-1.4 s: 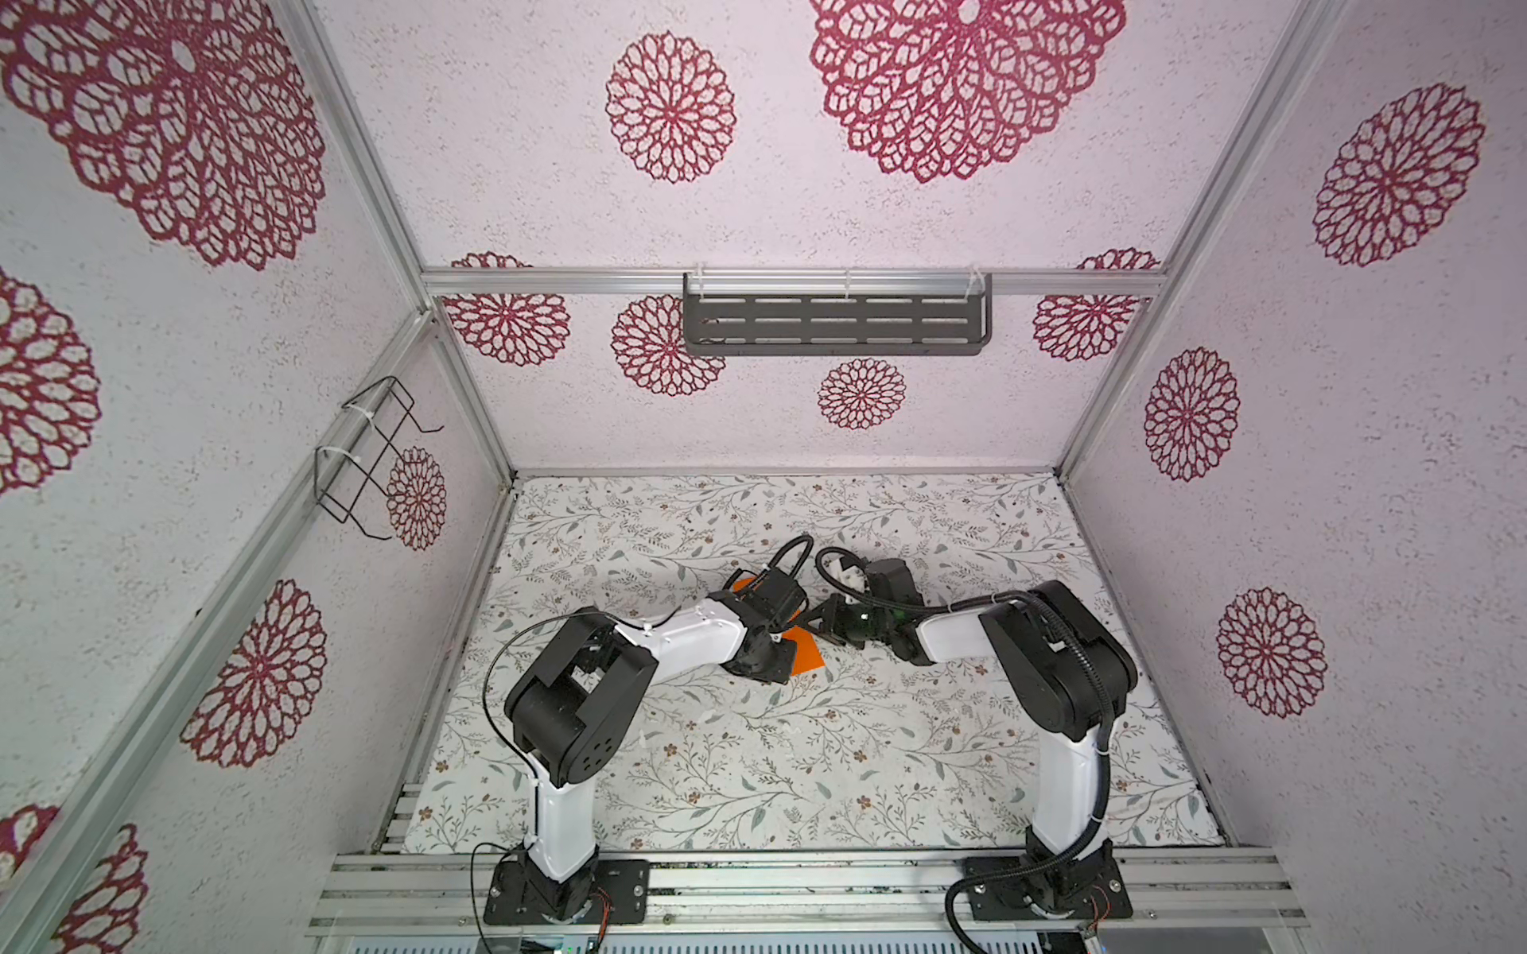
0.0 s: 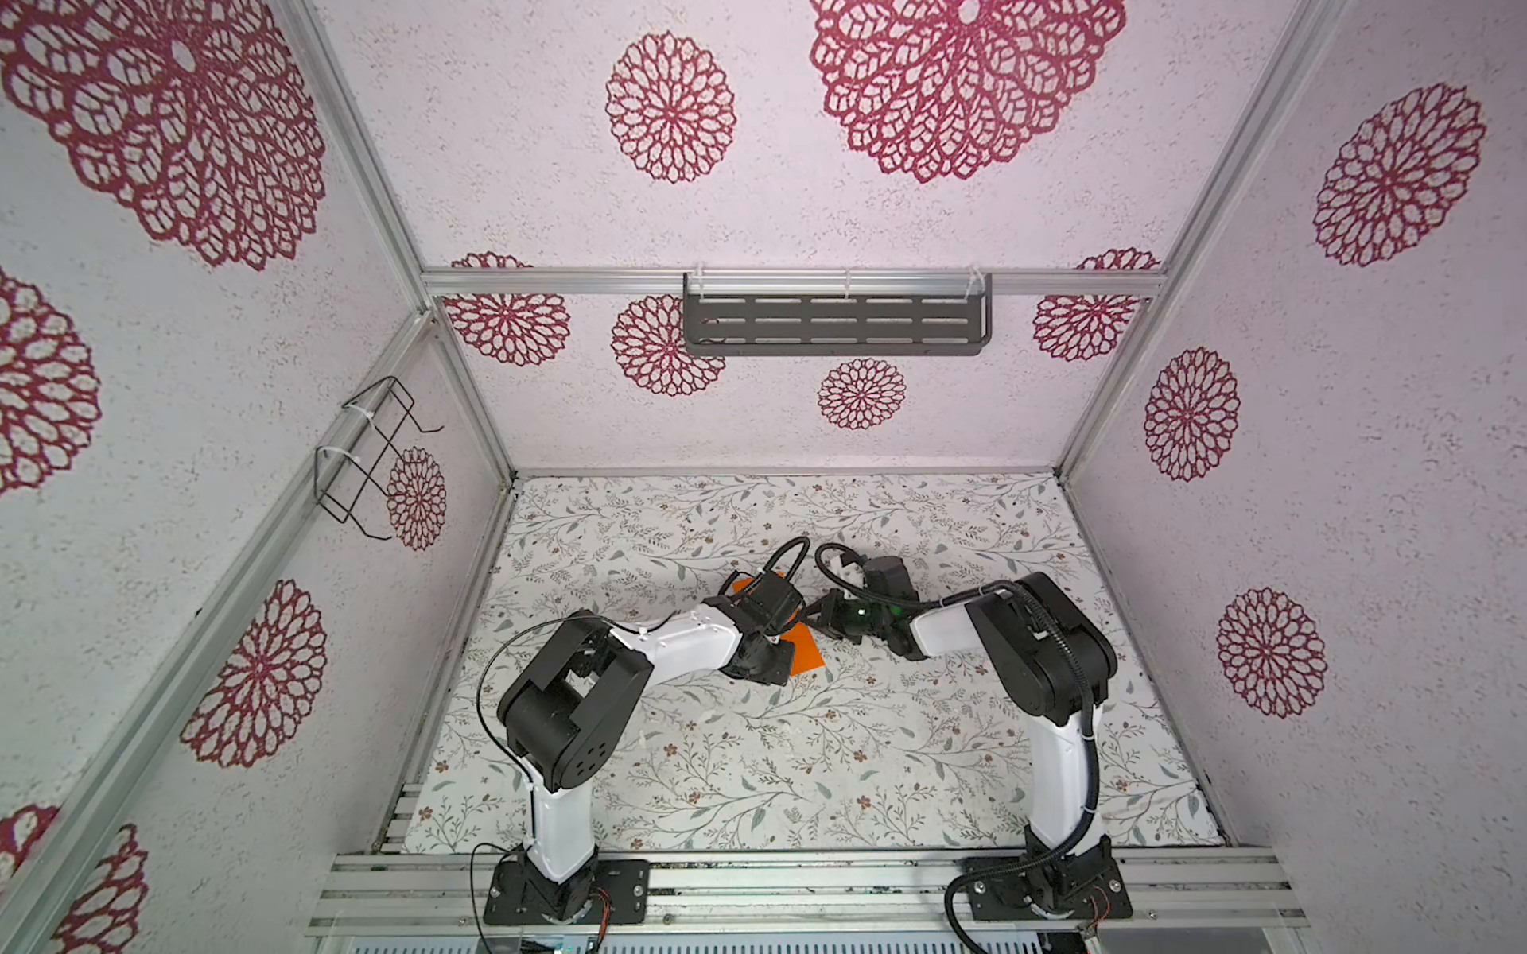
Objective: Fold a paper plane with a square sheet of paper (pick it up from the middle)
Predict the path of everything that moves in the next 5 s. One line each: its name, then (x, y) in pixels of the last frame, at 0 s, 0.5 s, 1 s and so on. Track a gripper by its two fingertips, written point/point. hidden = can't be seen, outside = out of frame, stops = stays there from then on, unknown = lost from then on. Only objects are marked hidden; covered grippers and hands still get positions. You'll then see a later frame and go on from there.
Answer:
robot's left gripper: (771, 671)/(772, 671) (771, 671)/(772, 671) (771, 671)/(772, 671) (771, 671)/(772, 671) (771, 671)/(772, 671) (772, 671)/(772, 671) (772, 671)/(773, 671) (774, 677)/(775, 677) (769, 688)/(770, 688) (749, 633)/(762, 632) (761, 626)/(778, 624)
robot's right gripper: (799, 615)/(800, 616) (785, 638)/(786, 639) (779, 653)/(780, 653) (776, 648)/(776, 649) (800, 608)/(801, 608) (788, 628)/(789, 628) (780, 634)/(781, 635) (780, 634)/(781, 635) (780, 634)/(781, 634) (784, 606)/(794, 614) (795, 613)/(808, 623)

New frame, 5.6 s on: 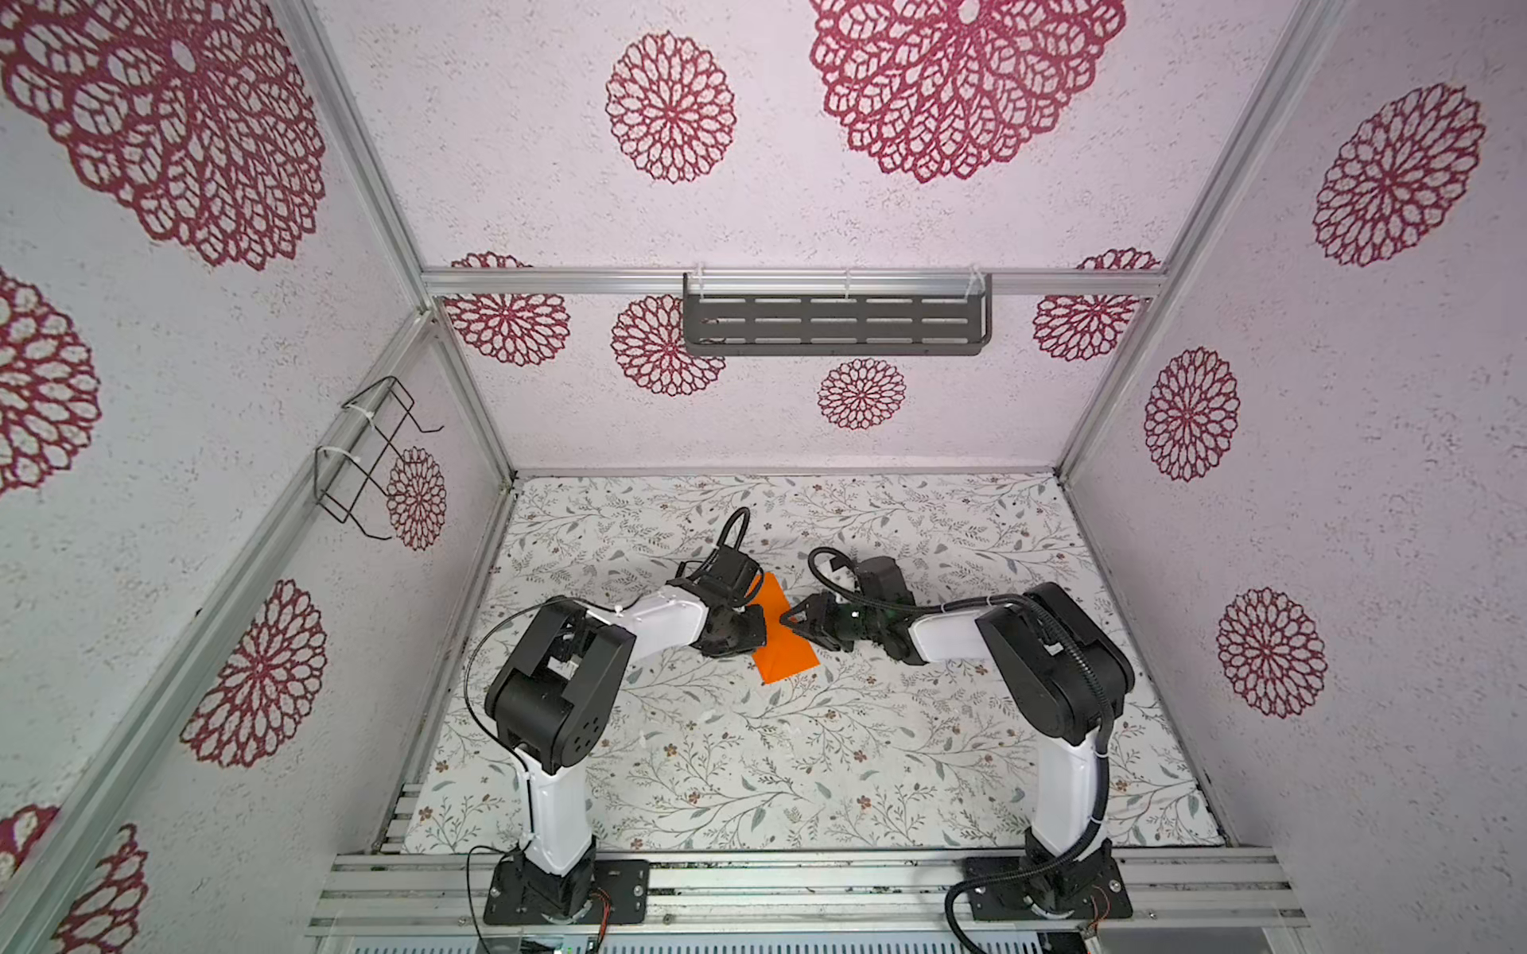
orange folded paper: (775, 627) (775, 627) (773, 624) (770, 618) (762, 600) (755, 575) (752, 566) (705, 564) (648, 580) (689, 607) (703, 613)
robot's left gripper: (750, 643)/(755, 642) (747, 642)/(751, 641) (749, 643)/(753, 641) (733, 633)/(749, 625) (715, 631)/(744, 602) (747, 605)/(764, 582) (751, 593)/(756, 587) (728, 597)/(729, 596) (646, 606)/(646, 606) (706, 637)/(719, 640) (691, 608)/(737, 597)
robot's right gripper: (782, 618)/(793, 627) (776, 623)/(788, 632) (768, 632)/(777, 641) (770, 634)/(770, 635) (761, 591)/(762, 592) (757, 577)/(758, 577) (759, 574)/(759, 575) (798, 567)/(810, 583) (856, 563)/(892, 577) (872, 594)/(908, 610) (827, 593)/(857, 602)

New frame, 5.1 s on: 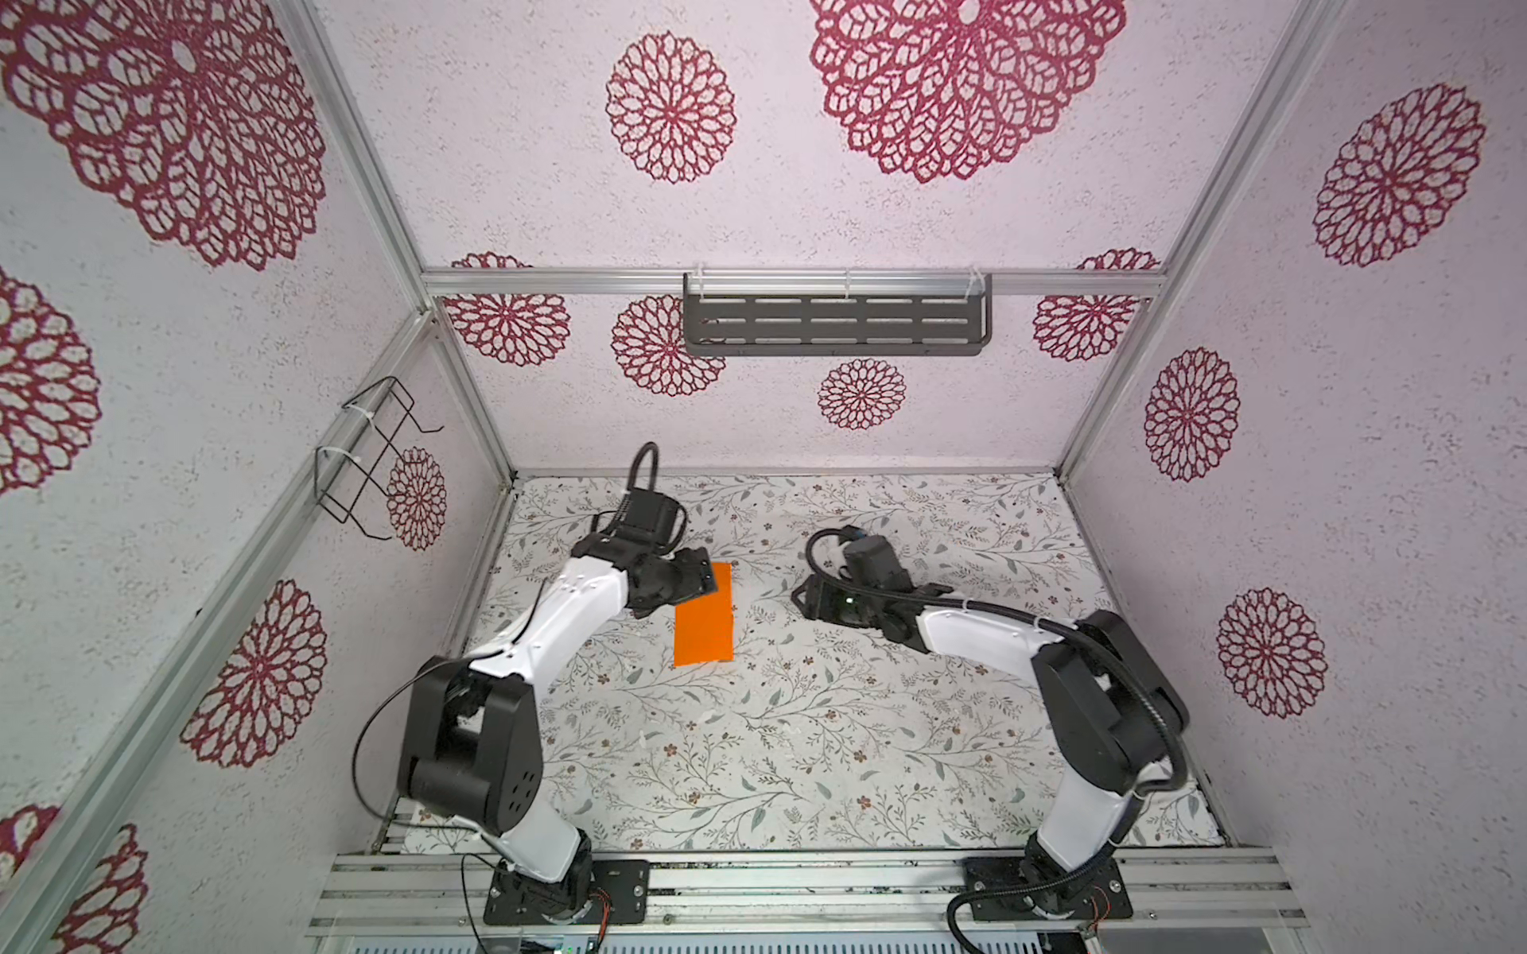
orange folded paper: (704, 613) (704, 613) (754, 622) (769, 622) (775, 622) (775, 621) (775, 620) (772, 620) (771, 620) (767, 616) (751, 628)
robot's left gripper: (665, 598)/(712, 581) (607, 627)/(655, 593) (629, 623)/(672, 589) (718, 672)/(749, 645) (740, 667)/(755, 652) (757, 649)/(767, 638) (761, 635)/(763, 632) (759, 634)/(760, 633) (759, 633)/(760, 632) (755, 637)/(758, 632) (714, 595)/(725, 582)
robot's right gripper: (792, 596)/(818, 602) (707, 624)/(724, 625) (760, 642)/(777, 641) (785, 641)/(799, 642) (786, 640)/(800, 641) (785, 640)/(799, 642) (784, 640)/(799, 641) (779, 644)/(805, 626) (766, 669)/(783, 638) (766, 654)/(767, 651) (760, 672)/(760, 671)

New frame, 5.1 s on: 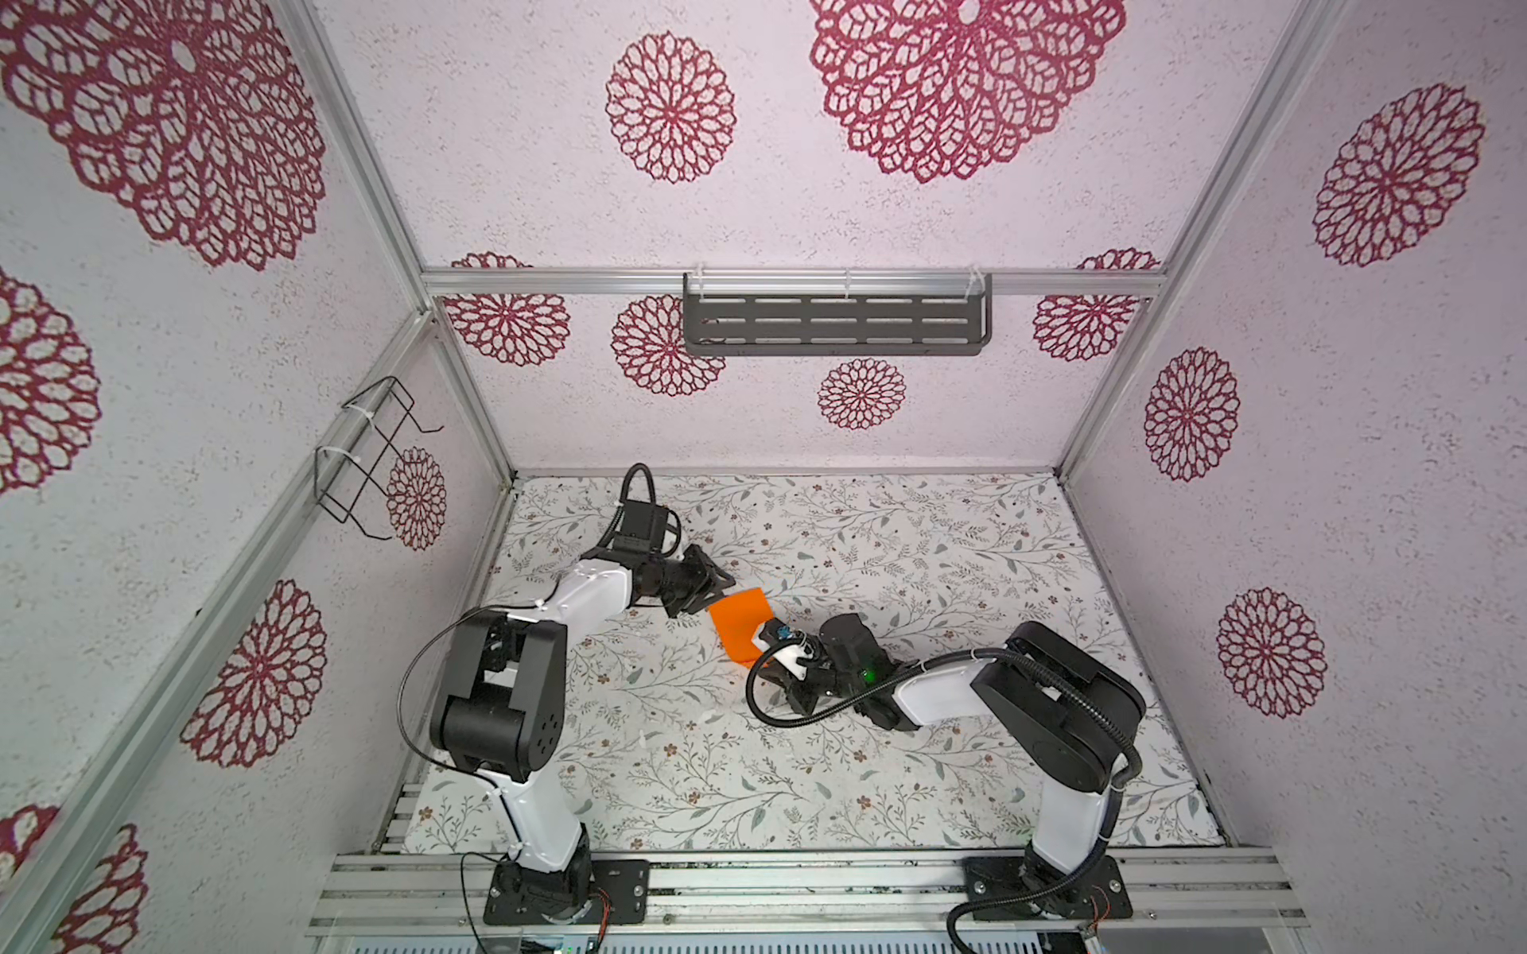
robot's left gripper: (724, 593)/(735, 582) (746, 625)/(752, 621) (746, 624)/(749, 623) (746, 625)/(749, 623) (746, 624)/(749, 623) (746, 624)/(749, 623) (747, 625)/(750, 623) (748, 623)/(752, 620) (726, 624)/(732, 619) (737, 663)/(740, 660) (742, 660)/(744, 658)

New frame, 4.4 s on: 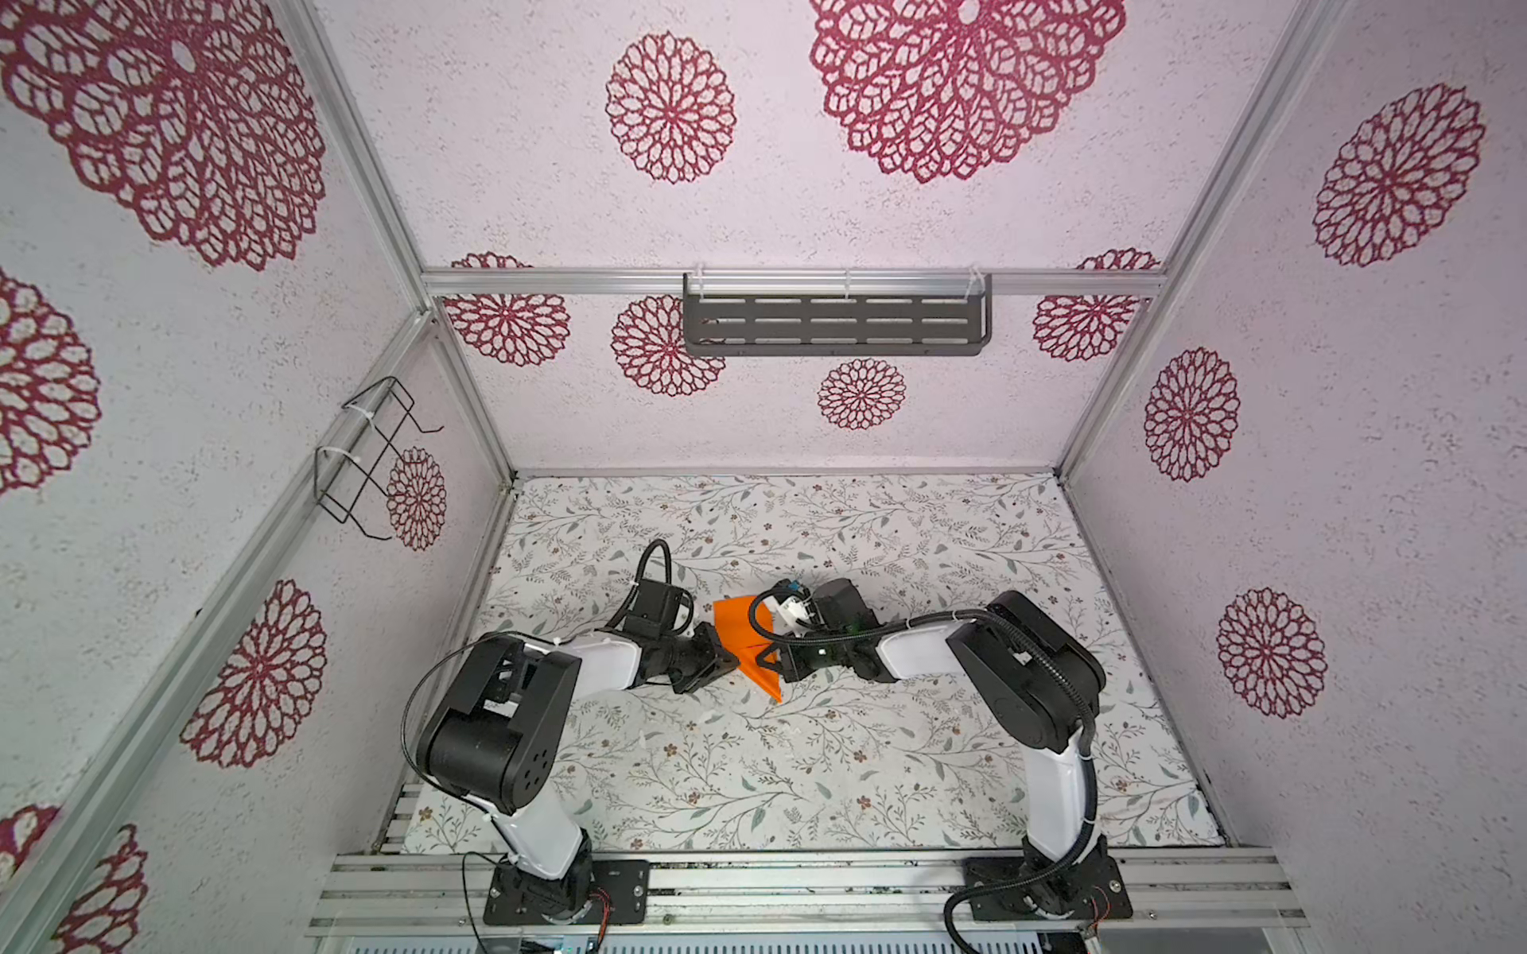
robot's right gripper: (759, 660)/(760, 660) (759, 660)/(760, 660) (759, 660)/(760, 659) (759, 657)/(763, 656) (765, 657)/(766, 657) (766, 653)/(767, 652) (775, 630)/(787, 627) (752, 660)/(758, 656) (760, 673)/(765, 668) (766, 674)/(768, 673) (773, 681)/(775, 679)

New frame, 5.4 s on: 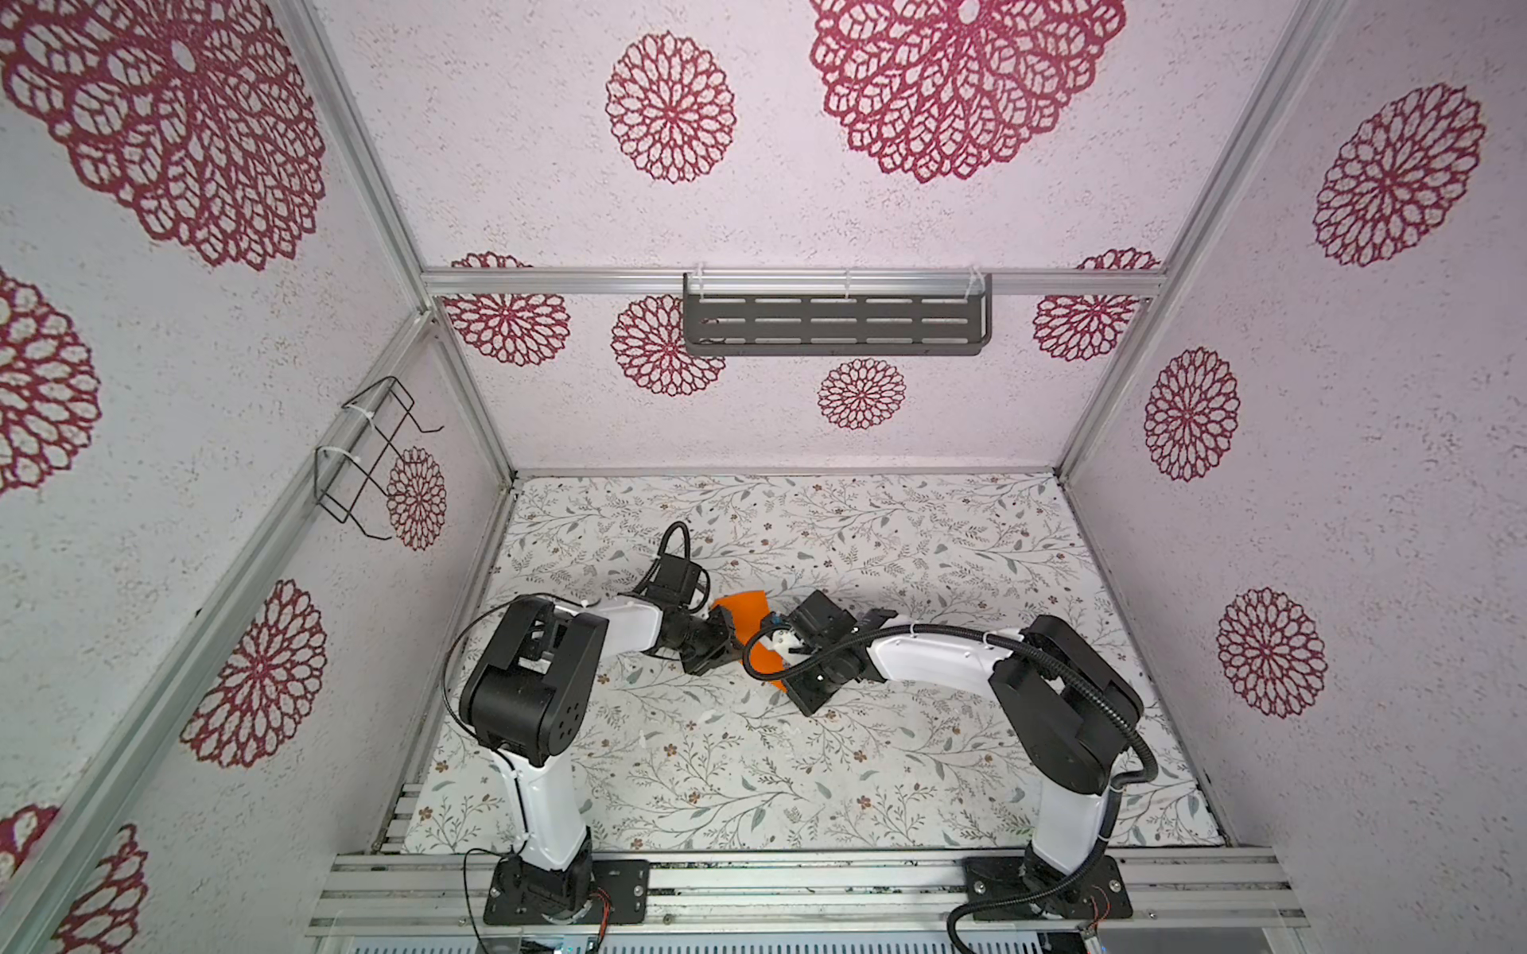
robot's left gripper: (744, 654)/(744, 654) (744, 654)/(745, 654) (746, 650)/(748, 649) (734, 651)/(743, 645) (713, 639)/(731, 625) (708, 635)/(722, 624) (734, 647)/(738, 644) (728, 650)/(733, 647) (705, 645)/(710, 641) (735, 648)/(737, 647) (732, 654)/(733, 654)
robot's right gripper: (791, 697)/(794, 695) (770, 668)/(774, 665) (773, 673)/(778, 670) (773, 673)/(778, 670) (772, 673)/(777, 670) (772, 673)/(776, 670) (772, 673)/(776, 670) (772, 673)/(776, 670) (772, 672)/(777, 669) (769, 671)/(774, 668) (760, 666)/(765, 661)

